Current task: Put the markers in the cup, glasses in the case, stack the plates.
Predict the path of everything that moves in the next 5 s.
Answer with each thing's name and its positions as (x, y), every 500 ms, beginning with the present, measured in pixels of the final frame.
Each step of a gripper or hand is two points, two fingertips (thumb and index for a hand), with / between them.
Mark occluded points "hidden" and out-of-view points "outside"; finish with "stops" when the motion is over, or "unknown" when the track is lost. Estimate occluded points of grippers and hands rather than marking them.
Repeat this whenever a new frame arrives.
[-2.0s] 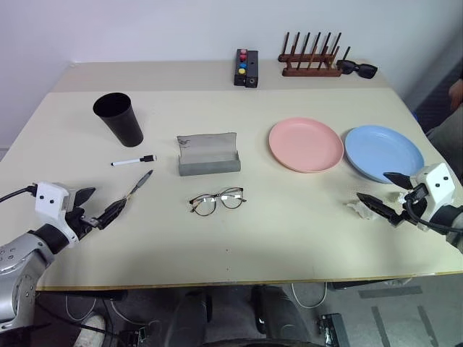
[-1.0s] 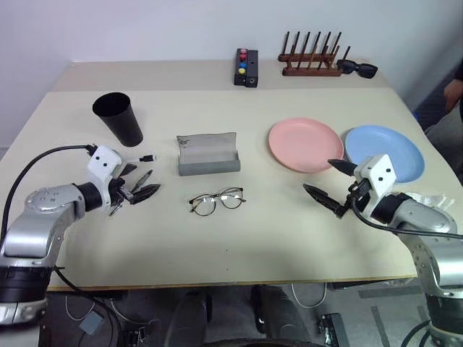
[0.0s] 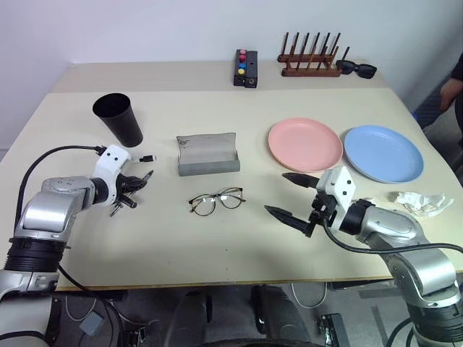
gray pen: (132, 193) (119, 72) hidden hidden hidden hidden hidden hidden hidden hidden hidden
white marker with black cap: (134, 160) (134, 160) (134, 160) (134, 160) (134, 160) (134, 160) (134, 162) (136, 167) (130, 161) (108, 115) (86, 69)
left gripper: (144, 181)/(148, 183) (117, 52)/(122, 54) (108, 56)/(122, 56) (100, 60)/(121, 58) (91, 64)/(120, 61) (119, 99)/(142, 110) (140, 136)/(157, 154) (148, 150)/(156, 159) (144, 149)/(147, 152) (112, 96)/(117, 98) (80, 43)/(87, 43)
right gripper: (281, 174)/(264, 206) (254, 173)/(239, 209) (252, 173)/(236, 209) (249, 173)/(234, 208) (247, 173)/(232, 208) (247, 172)/(232, 208) (245, 172)/(230, 207) (246, 172)/(232, 207) (246, 172)/(231, 207) (241, 168)/(226, 204) (237, 164)/(221, 202)

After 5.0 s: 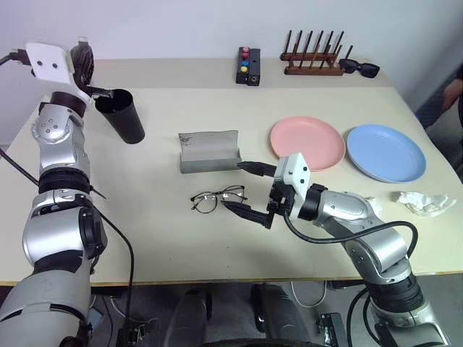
gray glasses case: (208, 153) (208, 153) (208, 153) (208, 153) (208, 153) (208, 153) (208, 153) (207, 152) (200, 150) (196, 161) (192, 183)
round-framed eyeglasses: (217, 200) (217, 200) (217, 200) (217, 200) (217, 200) (217, 200) (217, 200) (217, 200) (217, 200) (217, 203) (216, 214)
left gripper: (80, 43)/(87, 43) (77, 64)/(107, 60) (106, 70)/(137, 82) (160, 122)/(179, 144) (205, 160)/(213, 188) (213, 169)/(219, 196) (195, 150)/(201, 176) (200, 157)/(204, 175) (198, 169)/(200, 173) (190, 176)/(194, 184) (186, 202)/(188, 207)
right gripper: (237, 164)/(221, 202) (237, 166)/(222, 202) (242, 165)/(227, 201) (245, 169)/(230, 204) (244, 176)/(229, 211) (242, 179)/(227, 213) (242, 178)/(226, 213) (242, 178)/(225, 212) (241, 178)/(225, 213) (240, 178)/(224, 213) (240, 181)/(225, 216)
human hand: (444, 103)/(444, 111) (443, 102)/(443, 110) (439, 101)/(438, 108) (440, 103)/(441, 111) (449, 109)/(451, 118) outside outside (452, 98)/(450, 106) (444, 95)/(443, 103) (447, 100)/(446, 108) outside

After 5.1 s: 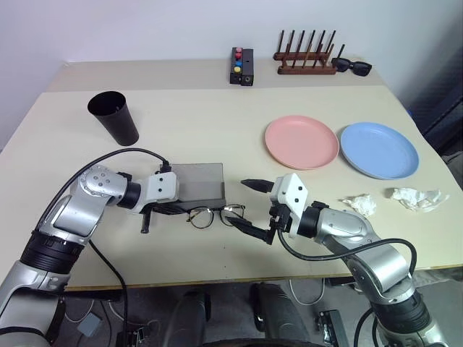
round-framed eyeglasses: (216, 216) (216, 216) (216, 216) (216, 216) (216, 216) (216, 216) (216, 216) (216, 216) (216, 216) (217, 209) (192, 163)
left gripper: (185, 207)/(187, 212) (181, 195)/(185, 203) (181, 195)/(185, 206) (188, 185)/(190, 207) (201, 185)/(201, 209) (183, 165)/(186, 189) (213, 193)/(211, 219) (220, 202)/(218, 223) (224, 210)/(222, 224) (224, 213)/(224, 218) (200, 167)/(201, 173)
right gripper: (240, 181)/(225, 217) (239, 182)/(224, 218) (239, 182)/(224, 217) (240, 182)/(225, 217) (240, 183)/(227, 219) (234, 189)/(226, 228) (245, 197)/(237, 233) (251, 195)/(241, 230) (252, 194)/(242, 228) (252, 192)/(241, 226) (254, 190)/(242, 224)
human hand: outside outside (447, 106)/(446, 114) (420, 94)/(421, 102) (415, 91)/(416, 99) (412, 90)/(414, 98) (412, 90)/(413, 98) (409, 90)/(411, 98) (408, 91)/(410, 99) (407, 91)/(409, 100) (413, 96)/(415, 104)

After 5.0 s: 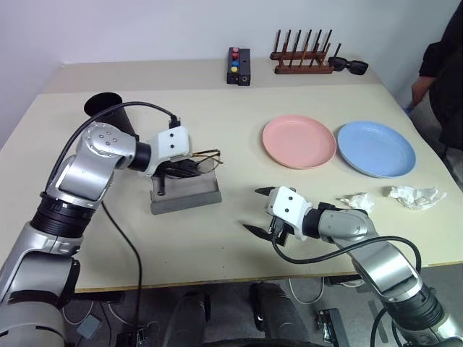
gray glasses case: (186, 186) (186, 189) (184, 196) (185, 198) (185, 200) (187, 204) (188, 209) stops
round-framed eyeglasses: (192, 163) (184, 181) (187, 197) (187, 196) (188, 195) hidden hidden hidden hidden hidden hidden
pink plate: (304, 143) (304, 143) (304, 143) (304, 143) (304, 143) (304, 143) (304, 143) (304, 143) (305, 141) (308, 137) (302, 161)
left gripper: (200, 167)/(201, 173) (191, 183)/(193, 189) (192, 193)/(191, 206) (192, 177)/(192, 186) (192, 157)/(192, 160) (198, 178)/(197, 181) (203, 200)/(202, 203) (207, 194)/(206, 198) (211, 181)/(211, 185) (218, 184)/(218, 187) (221, 182)/(221, 185)
right gripper: (254, 190)/(242, 224) (254, 190)/(242, 224) (253, 191)/(242, 224) (253, 190)/(242, 224) (252, 190)/(242, 224) (252, 190)/(241, 224) (252, 191)/(241, 225) (276, 173)/(263, 204) (308, 151)/(295, 174) (306, 163)/(305, 167) (308, 187)/(307, 197)
human hand: (413, 96)/(415, 104) outside outside outside (454, 121)/(452, 130) (454, 120)/(452, 128) (454, 118)/(452, 127) (452, 116)/(451, 124) (451, 113)/(451, 122) stops

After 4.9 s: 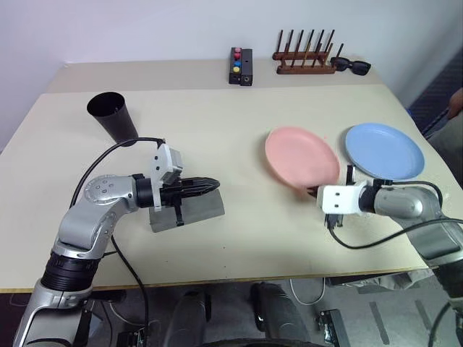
pink plate: (302, 159) (301, 169) stops
blue plate: (385, 152) (386, 152) (389, 153) (382, 149) (348, 159) (314, 168) (307, 168) stops
small crumpled tissue: (362, 205) hidden (362, 205) (362, 205) hidden hidden hidden (363, 202) (367, 183) (306, 171) (295, 189)
left gripper: (220, 182)/(220, 185) (223, 182)/(223, 185) (226, 180)/(226, 183) (226, 177)/(226, 179) (225, 170)/(225, 173) (224, 164)/(224, 167) (239, 174)/(239, 176) (259, 187)/(259, 190) (253, 181)/(253, 184) (234, 172)/(234, 175) (247, 184)/(247, 187)
right gripper: (307, 188)/(307, 192) (322, 180)/(318, 205) (379, 164)/(369, 179) (363, 169)/(360, 174) (335, 176)/(332, 187) (307, 183)/(304, 199) (332, 190)/(326, 209) (372, 200)/(361, 214) (369, 186)/(366, 190) (321, 167)/(315, 177) (405, 176)/(385, 190)
human hand: (449, 110)/(449, 119) (450, 111)/(450, 119) (456, 111)/(454, 119) (453, 109)/(451, 117) outside outside outside (447, 101)/(445, 109) (434, 99)/(432, 107) stops

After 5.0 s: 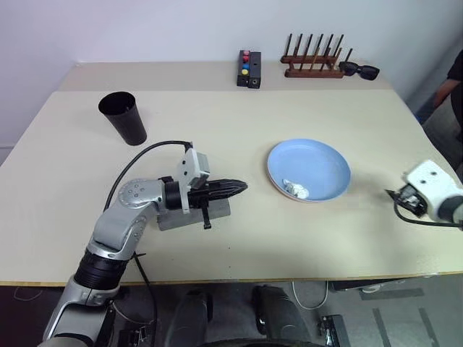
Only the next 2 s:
large crumpled tissue: hidden (421, 200) (375, 189) (328, 177) (299, 170)
left gripper: (247, 184)/(247, 187) (252, 187)/(252, 190) (237, 180)/(237, 183) (222, 173)/(223, 176) (198, 166)/(199, 169)
right gripper: (405, 176)/(385, 190) (407, 192)/(404, 196) (383, 180)/(375, 189) (359, 167)/(346, 181) (362, 164)/(346, 181)
human hand: (435, 100)/(434, 108) (430, 97)/(430, 105) (430, 97)/(429, 105) (429, 96)/(429, 104) (426, 95)/(425, 103)

